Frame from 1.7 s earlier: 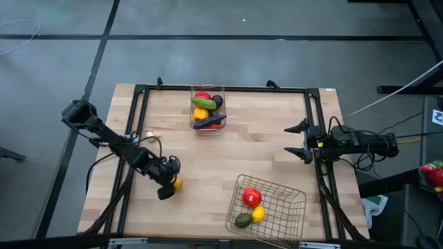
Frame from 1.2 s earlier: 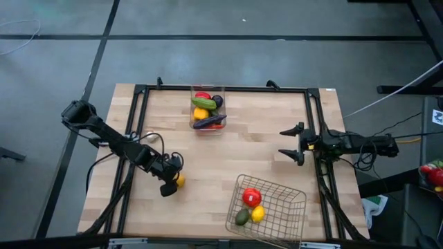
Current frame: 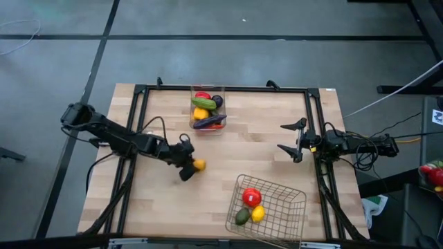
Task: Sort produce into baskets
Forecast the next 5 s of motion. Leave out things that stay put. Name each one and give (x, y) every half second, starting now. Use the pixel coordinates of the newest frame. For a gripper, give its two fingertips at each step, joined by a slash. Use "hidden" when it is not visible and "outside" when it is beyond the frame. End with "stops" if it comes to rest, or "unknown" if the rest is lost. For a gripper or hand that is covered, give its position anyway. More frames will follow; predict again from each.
orange mango: (198, 165) (203, 135) (206, 112) (204, 113) (217, 123) (235, 156) (250, 184) (249, 188) (249, 193) (270, 215) (282, 228)
robot's left gripper: (196, 163)/(199, 171) (213, 125)/(217, 133) (204, 110)/(210, 117) (201, 110)/(207, 117) (216, 119)/(218, 127) (227, 152)/(226, 165) (250, 177)/(249, 191) (247, 181)/(246, 195) (247, 184)/(245, 198) (248, 172)/(245, 192) (198, 136)/(203, 153)

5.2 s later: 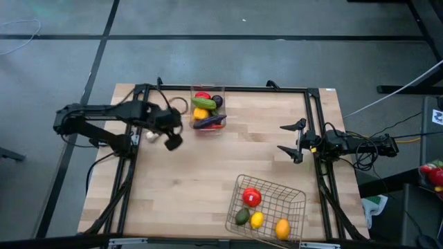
robot's left gripper: (172, 126)/(181, 140) (148, 124)/(162, 133) (146, 129)/(158, 139) (146, 131)/(158, 141) (152, 131)/(162, 139) (149, 134)/(156, 139) (150, 134)/(156, 138) (155, 130)/(162, 133) (175, 116)/(181, 118) (188, 105)/(193, 108) (198, 108)/(202, 111)

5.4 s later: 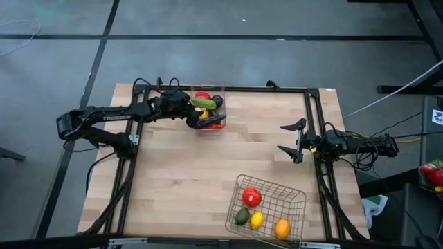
white garlic bulb: (199, 110) (205, 112) stops
robot's left gripper: (198, 108)/(203, 113) (200, 99)/(206, 106) (184, 92)/(188, 101) (181, 110)/(181, 112) (172, 114)/(172, 114) (166, 120)/(166, 120) (169, 127)/(169, 127) (168, 126)/(168, 126) (168, 127)/(168, 127) (171, 131)/(171, 131) (175, 134)/(175, 134)

